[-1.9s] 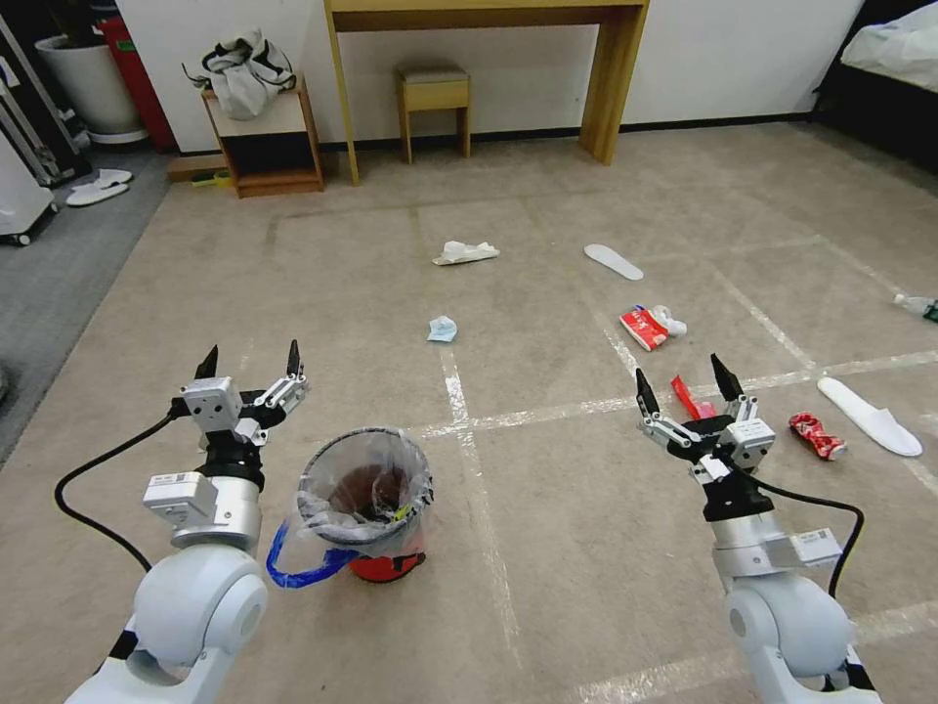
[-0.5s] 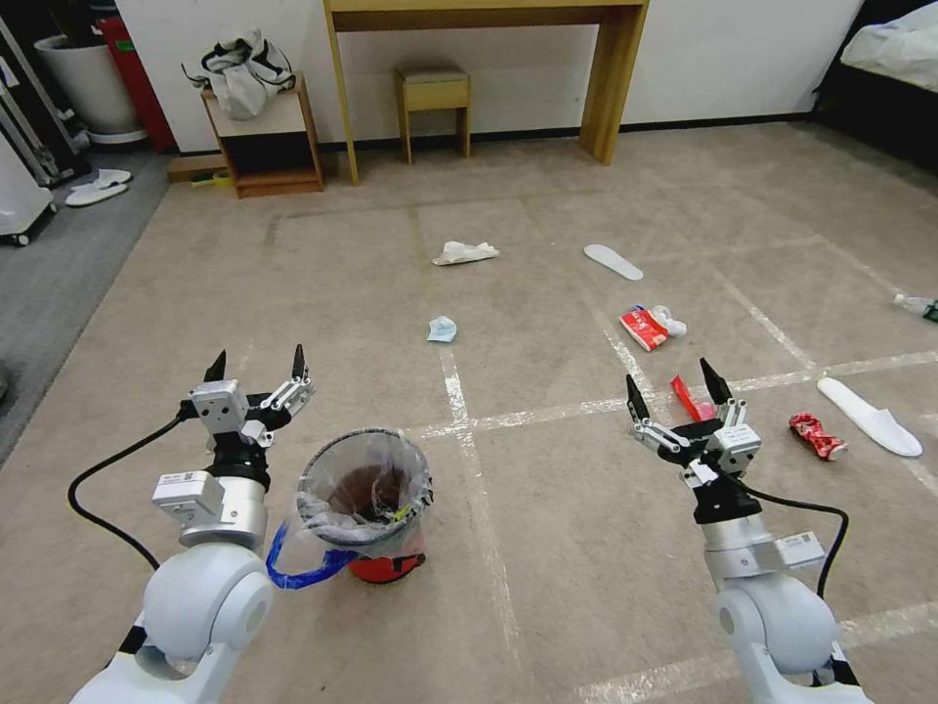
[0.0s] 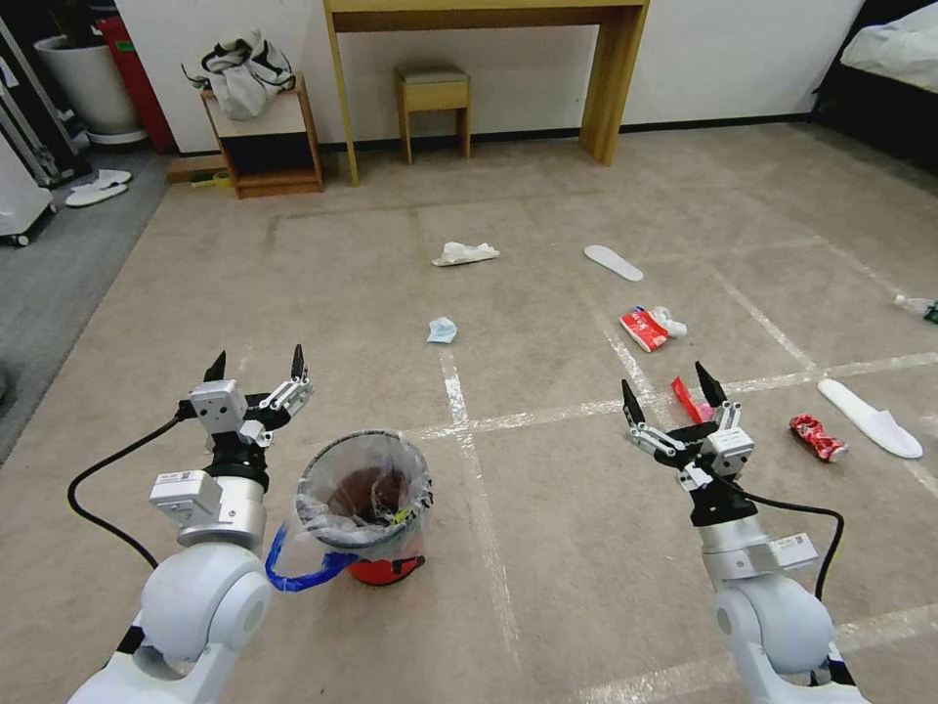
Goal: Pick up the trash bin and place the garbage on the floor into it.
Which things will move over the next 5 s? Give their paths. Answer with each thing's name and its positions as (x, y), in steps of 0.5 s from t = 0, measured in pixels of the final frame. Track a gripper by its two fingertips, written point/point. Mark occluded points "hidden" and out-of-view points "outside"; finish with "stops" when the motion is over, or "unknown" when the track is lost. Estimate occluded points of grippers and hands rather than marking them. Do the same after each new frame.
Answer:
robot's left gripper: (226, 360)/(301, 351) (228, 364)/(303, 356) (223, 399)/(297, 400) (222, 463)/(293, 454) (245, 484)/(308, 468) (270, 478)/(329, 463) (271, 479)/(328, 463) (289, 486)/(344, 469) (291, 497)/(345, 479) (304, 513)/(343, 500) (321, 519)/(329, 517)
robot's right gripper: (701, 367)/(627, 384) (701, 367)/(628, 384) (706, 370)/(631, 388) (683, 375)/(612, 395) (678, 381)/(608, 401) (679, 384)/(610, 404) (681, 386)/(612, 405) (683, 385)/(612, 404) (687, 386)/(615, 405) (693, 385)/(619, 404) (700, 389)/(625, 407)

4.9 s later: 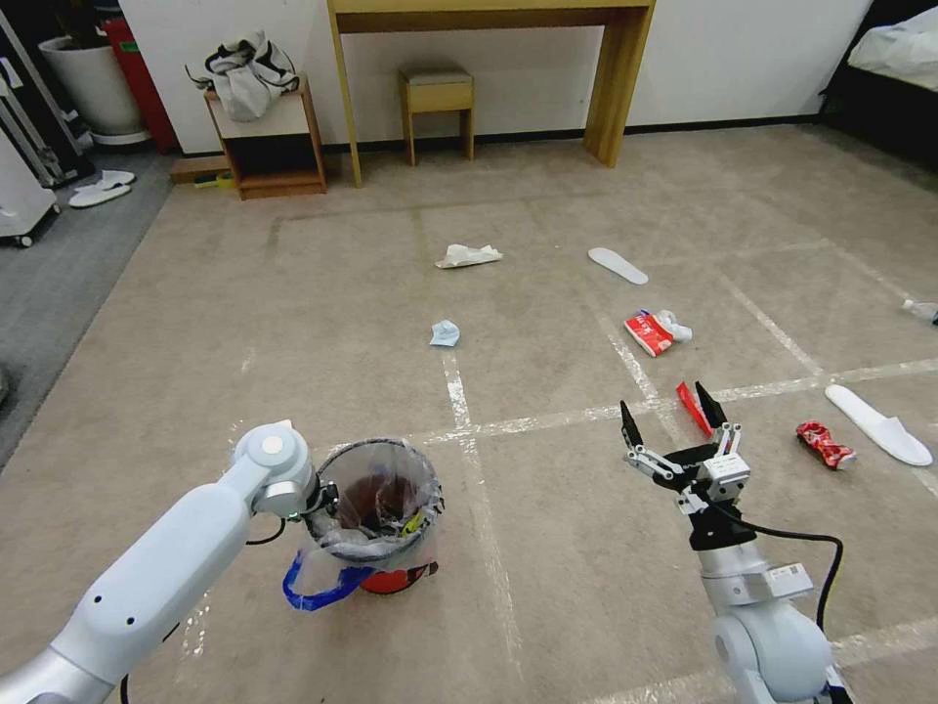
red trash bin with plastic liner: (377, 513) (372, 498) (368, 483) (339, 456) (307, 456) (299, 466) (301, 469) (297, 472) (290, 472) stops
light blue face mask: (446, 334) (444, 334) (443, 333) (443, 333) (443, 333) (443, 333) (443, 338) (442, 353) (441, 376) (440, 400) (439, 429)
robot's left gripper: (320, 518)/(334, 513) (317, 526)/(318, 526) (314, 501)/(314, 501) (271, 476)/(271, 476) (236, 490)/(237, 490) (235, 500)/(236, 500) (242, 503)/(242, 503) (236, 503)/(236, 503) stops
robot's right gripper: (701, 388)/(626, 405) (700, 389)/(626, 406) (710, 386)/(634, 400) (714, 387)/(638, 397) (685, 394)/(611, 408) (678, 391)/(605, 410) (671, 392)/(600, 412) (663, 392)/(592, 413) stops

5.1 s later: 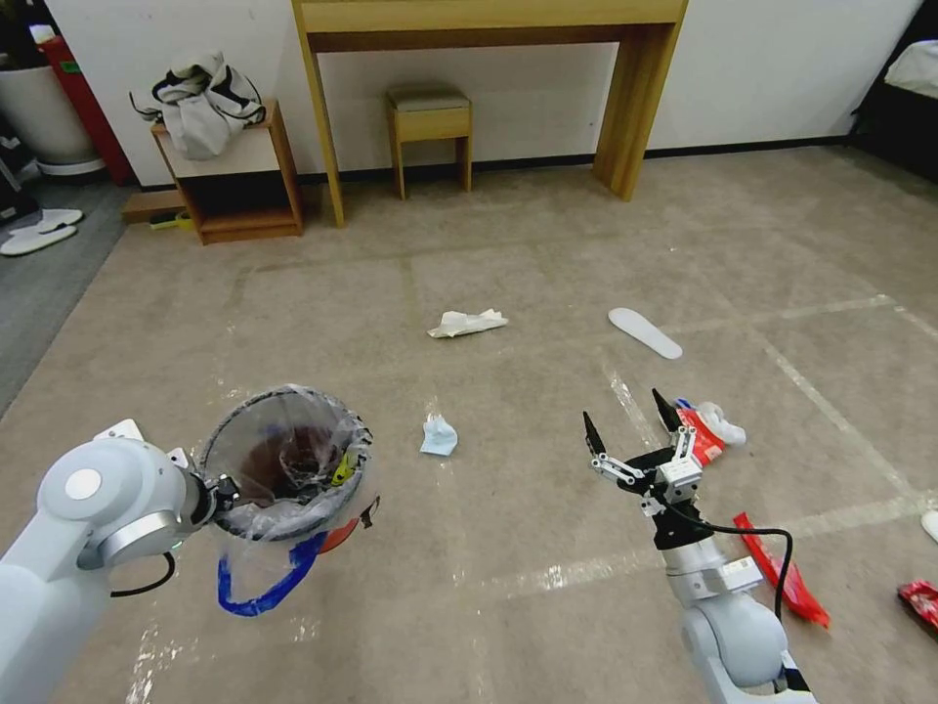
red trash bin with plastic liner: (287, 471) (283, 470) (279, 469) (275, 469) (272, 469) (270, 467) (268, 466) (265, 465) (240, 462) (214, 461) (201, 468)
light blue face mask: (438, 436) (437, 471) (437, 503) (437, 520) (437, 530) (436, 535) (436, 544) (435, 553) (435, 560) stops
robot's left gripper: (231, 508)/(231, 508) (226, 509)/(226, 509) (222, 508)/(222, 508) (217, 508)/(217, 507) (215, 508)/(216, 507) (212, 507)/(212, 507) (212, 507)/(212, 507) (206, 505)/(206, 505) (193, 503)/(193, 503) (153, 507)/(153, 507) (137, 514)/(137, 514)
robot's right gripper: (657, 394)/(588, 416) (655, 394)/(586, 416) (654, 393)/(586, 416) (650, 392)/(582, 416) (644, 395)/(577, 421) (642, 395)/(575, 421) (642, 396)/(575, 422) (636, 390)/(570, 418) (619, 384)/(555, 415) (542, 354)/(494, 393) (444, 377)/(407, 420)

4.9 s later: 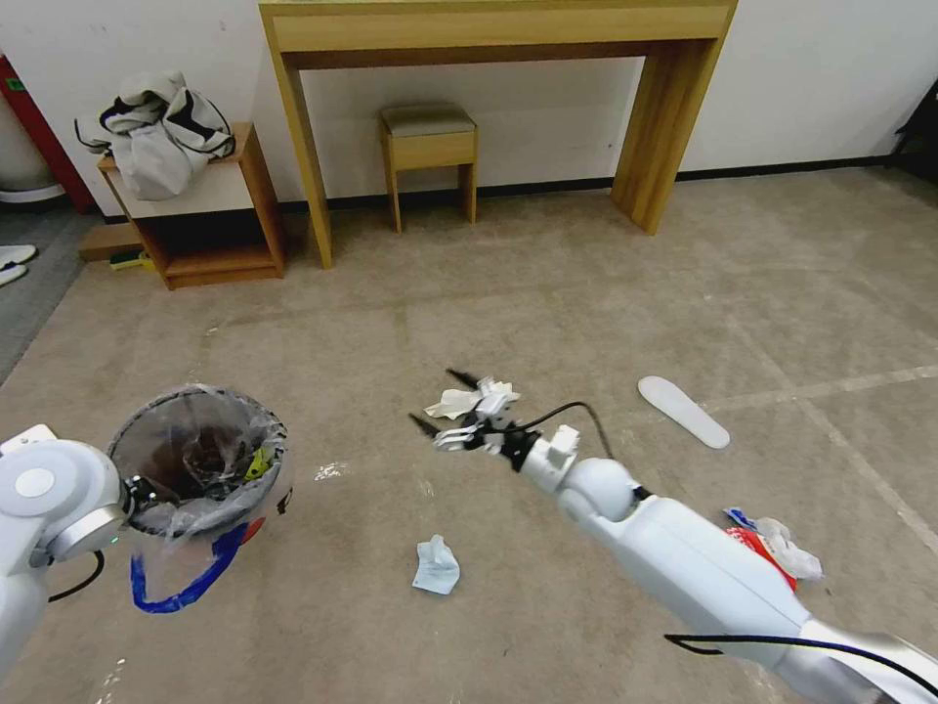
red trash bin with plastic liner: (199, 466) (205, 477) (214, 478) (217, 478) (219, 478) (221, 479) (223, 482) (225, 484) (229, 484) (233, 484) (238, 484)
robot's left gripper: (136, 511)/(136, 511) (141, 520)/(141, 520) (150, 524)/(150, 523) (155, 522)/(155, 522) (157, 520)/(157, 520) (158, 522)/(158, 522) (160, 524)/(161, 524) (163, 526)/(164, 526) (165, 527)/(166, 526) (173, 526)/(173, 526) (178, 526)/(178, 526)
robot's right gripper: (459, 366)/(421, 410) (443, 435)/(410, 474) (453, 488)/(440, 544) (452, 485)/(447, 540) (451, 498)/(447, 550) (427, 519)/(424, 573) (428, 530)/(424, 583) (431, 531)/(424, 582) (441, 533)/(432, 582) (459, 540)/(449, 587) (458, 526)/(447, 571)

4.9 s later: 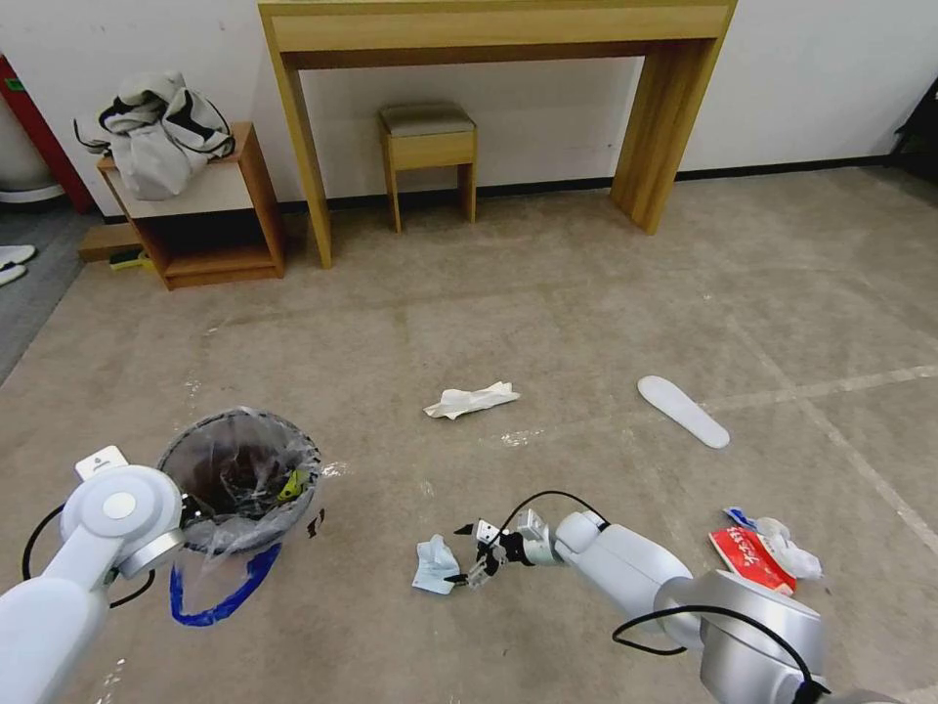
red trash bin with plastic liner: (237, 484) (240, 484) (242, 484) (247, 483) (248, 481) (248, 479) (250, 479) (251, 478) (247, 473) (250, 468) (266, 472)
light blue face mask: (435, 566) (435, 566) (435, 566) (435, 568) (434, 569) (433, 569) (433, 570) (432, 571) (437, 511) (430, 337) (393, 272)
robot's left gripper: (177, 526)/(178, 526) (180, 527)/(180, 527) (182, 527)/(183, 527) (190, 524)/(190, 524) (189, 523)/(189, 523) (190, 522)/(191, 522) (191, 522)/(191, 522) (190, 518)/(190, 518) (188, 514)/(189, 514) (187, 507)/(188, 507) (207, 510)/(207, 509)
robot's right gripper: (459, 532)/(449, 577) (448, 524)/(436, 569) (438, 532)/(426, 578) (440, 540)/(427, 584) (435, 541)/(420, 586) (447, 542)/(432, 586) (441, 551)/(427, 587) (432, 559)/(427, 571) (429, 522)/(429, 522) (441, 318)/(441, 318) (382, 242)/(382, 243)

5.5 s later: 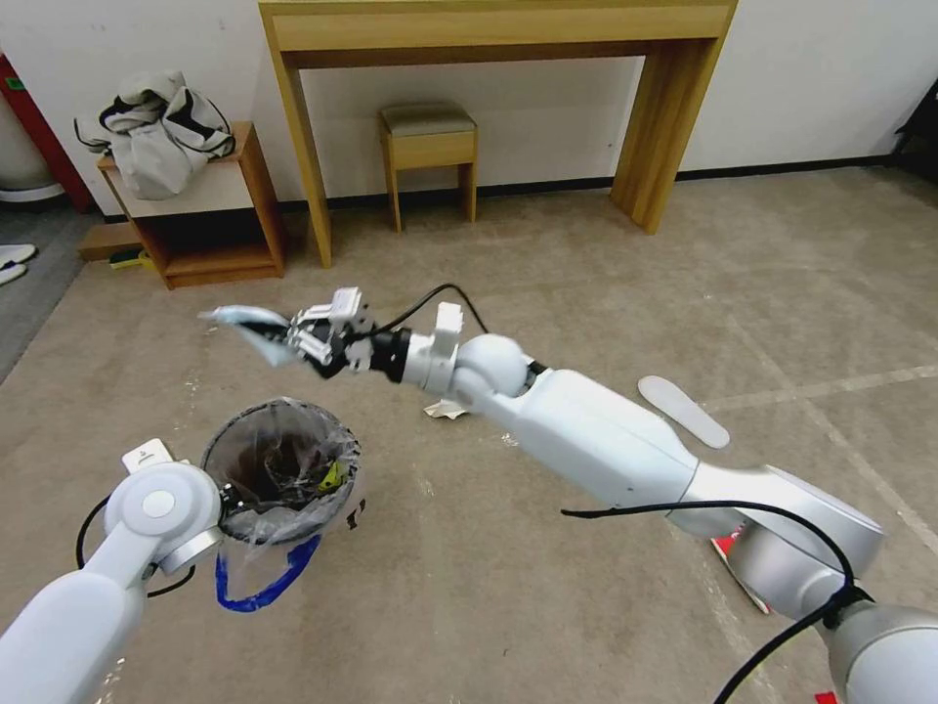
red trash bin with plastic liner: (280, 474) (280, 475) (278, 472) (278, 470) (278, 470) (278, 471) (284, 469) (290, 467) (298, 465) stops
light blue face mask: (255, 331) (254, 400) (259, 434) (260, 450) (273, 462) (295, 478) (297, 482) (300, 486) (307, 487) stops
robot's left gripper: (223, 513)/(223, 513) (224, 512)/(224, 512) (220, 510)/(221, 510) (219, 509)/(220, 509) (222, 511)/(222, 511) (223, 511)/(223, 511) (224, 513)/(224, 513) (225, 508)/(225, 508) (245, 500)/(245, 500) stops
robot's right gripper: (249, 317)/(249, 317) (240, 387)/(240, 387) (252, 427)/(252, 427) (254, 441)/(254, 442) (257, 417)/(246, 450) (268, 402)/(247, 468) (258, 340)/(229, 410) (463, 219)/(411, 254) (624, 307)/(567, 325) (651, 353)/(592, 368) (639, 384)/(581, 400)

